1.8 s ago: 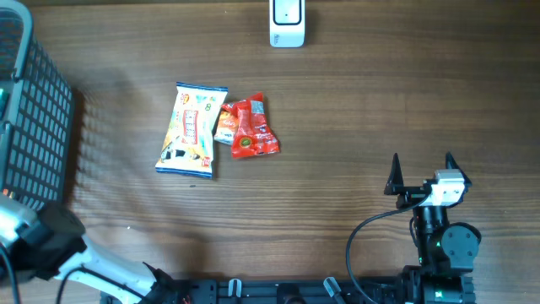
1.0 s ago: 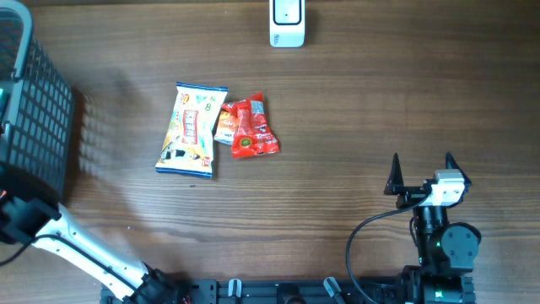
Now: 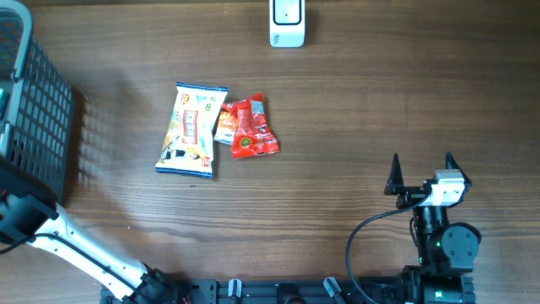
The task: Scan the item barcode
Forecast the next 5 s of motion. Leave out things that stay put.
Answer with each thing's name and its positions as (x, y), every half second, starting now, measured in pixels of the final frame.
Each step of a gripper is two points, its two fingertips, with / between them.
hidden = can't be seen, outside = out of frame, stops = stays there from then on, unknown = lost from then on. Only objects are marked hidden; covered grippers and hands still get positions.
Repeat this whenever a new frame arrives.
orange tissue pack: hidden hidden hidden hidden hidden hidden hidden hidden (27, 92) (144, 97) (208, 154)
robot's left gripper: outside/(21, 169) outside/(24, 169) outside/(14, 178) outside/(17, 183) outside/(9, 192) (2, 200)/(2, 200) (7, 180)/(7, 180) outside (20, 74)/(20, 74) (158, 90)/(158, 89) (213, 153)/(213, 152)

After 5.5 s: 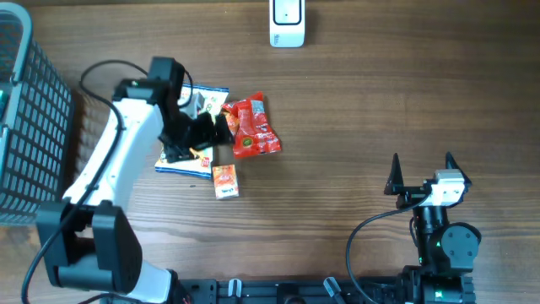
robot's left gripper: (194, 155)/(231, 142) (164, 98)/(204, 81) outside/(17, 50) outside outside outside/(6, 119) outside/(3, 109) outside/(12, 93) outside/(18, 102) outside/(17, 107) (4, 115)/(4, 115)

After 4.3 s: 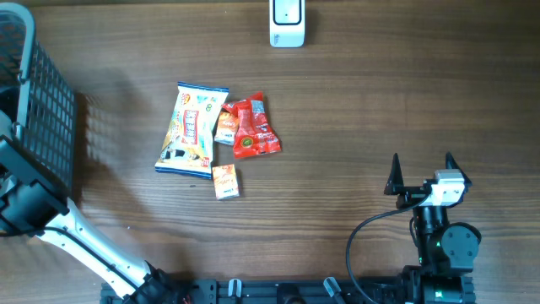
teal tissue pack: hidden hidden hidden hidden (78, 61) (117, 96) (143, 119) stops
robot's left gripper: outside/(20, 105) (2, 115)/(4, 114) (4, 116)/(4, 116) outside (16, 56)/(16, 56) (160, 85)/(160, 85) (148, 105)/(189, 92) outside/(35, 23) outside outside outside/(21, 150)

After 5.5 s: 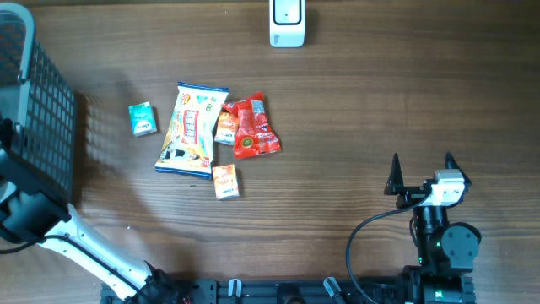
robot's left gripper: outside/(14, 157) outside outside outside outside outside (28, 141)/(36, 139) (21, 144)/(55, 132) (26, 140)/(46, 130) (32, 135)/(52, 123) (46, 144)/(66, 132)

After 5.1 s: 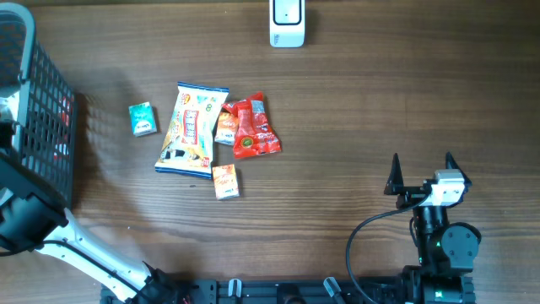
red stick packet: (63, 127) (65, 126) (57, 127) (53, 127) (53, 127) (53, 127) (52, 127) (51, 127) (49, 128) (46, 128) hidden
robot's left gripper: (47, 142)/(66, 132) (41, 140)/(67, 131) (33, 138)/(56, 132) (40, 134)/(63, 126) (45, 133)/(67, 127) (33, 145)/(52, 136) (39, 137)/(56, 130) (39, 141)/(58, 133) (45, 141)/(50, 140) (37, 136)/(37, 136) outside

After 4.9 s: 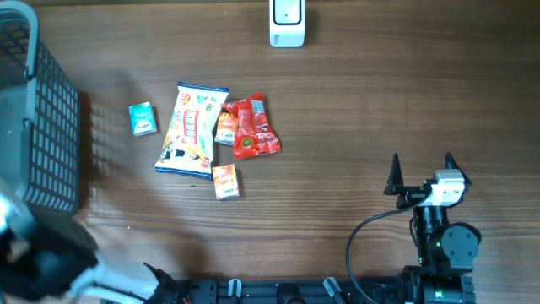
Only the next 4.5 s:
red stick packet: hidden (83, 32) (151, 74) (158, 108) (156, 114) stops
robot's left gripper: outside (44, 41)/(44, 41) (176, 95)/(176, 95) (154, 109)/(164, 105) (131, 110)/(153, 100) (117, 136)/(136, 127) (98, 153)/(119, 143) (93, 149)/(113, 137) (58, 205)/(109, 168) (51, 248)/(104, 213)

